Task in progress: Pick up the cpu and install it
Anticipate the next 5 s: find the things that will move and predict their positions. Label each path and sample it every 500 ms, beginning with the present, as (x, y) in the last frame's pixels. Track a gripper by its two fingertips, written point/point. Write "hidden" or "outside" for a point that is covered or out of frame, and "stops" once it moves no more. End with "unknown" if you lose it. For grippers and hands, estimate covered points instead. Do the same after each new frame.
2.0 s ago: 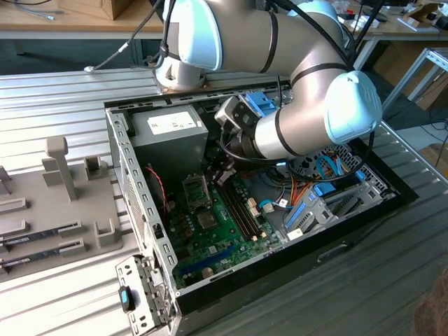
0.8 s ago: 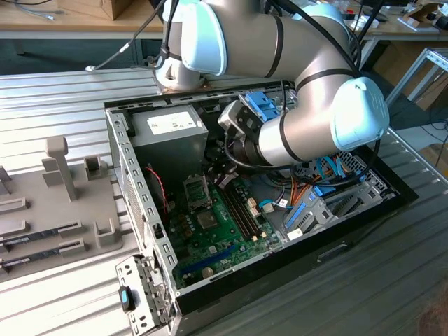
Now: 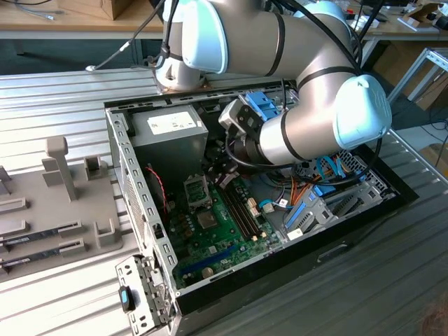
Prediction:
gripper: (207, 172)/(207, 172) (207, 172)/(207, 172) (207, 173)/(207, 173) (208, 174)/(208, 175) (209, 176)/(209, 176) (210, 177)/(210, 177) (211, 177)/(211, 177) (212, 177)/(212, 177) stops

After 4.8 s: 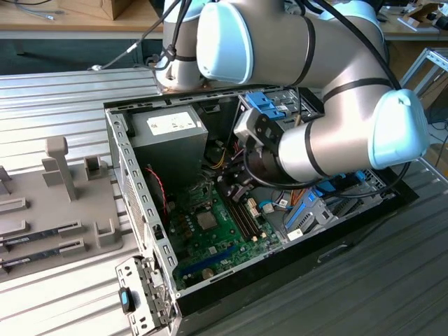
gripper: (215, 178)/(214, 178) (216, 179)/(215, 179) (216, 180)/(216, 180) (217, 181)/(217, 182) (218, 182)/(217, 182) (219, 182)/(218, 182) (220, 180)/(220, 181) (222, 172)/(222, 173) (218, 170)/(218, 171) (213, 173)/(213, 174) (209, 176)/(209, 176)

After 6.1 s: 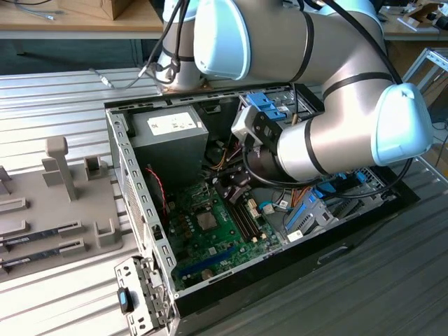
metal CPU socket cover: (202, 198) (202, 200) (202, 200) (202, 200) (202, 201) (202, 202) (202, 203) (204, 213) (206, 220) stops
gripper: (210, 180)/(210, 180) (211, 183)/(211, 183) (211, 183)/(211, 183) (211, 183)/(211, 183) (211, 183)/(211, 184) (211, 184)/(211, 184) (212, 185)/(211, 185) (212, 186)/(212, 186) (212, 186)/(212, 187) (211, 190)/(211, 190) (213, 197)/(212, 197)

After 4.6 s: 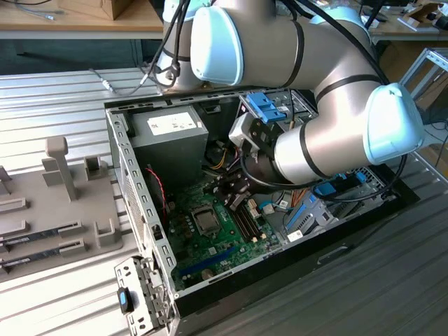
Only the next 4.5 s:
gripper: (211, 191)/(211, 191) (213, 198)/(213, 198) (216, 197)/(215, 197) (219, 201)/(219, 201) (224, 210)/(224, 210) (228, 210)/(228, 210) (229, 206)/(229, 206) (226, 199)/(226, 200) (232, 199)/(232, 199) (246, 197)/(246, 197)

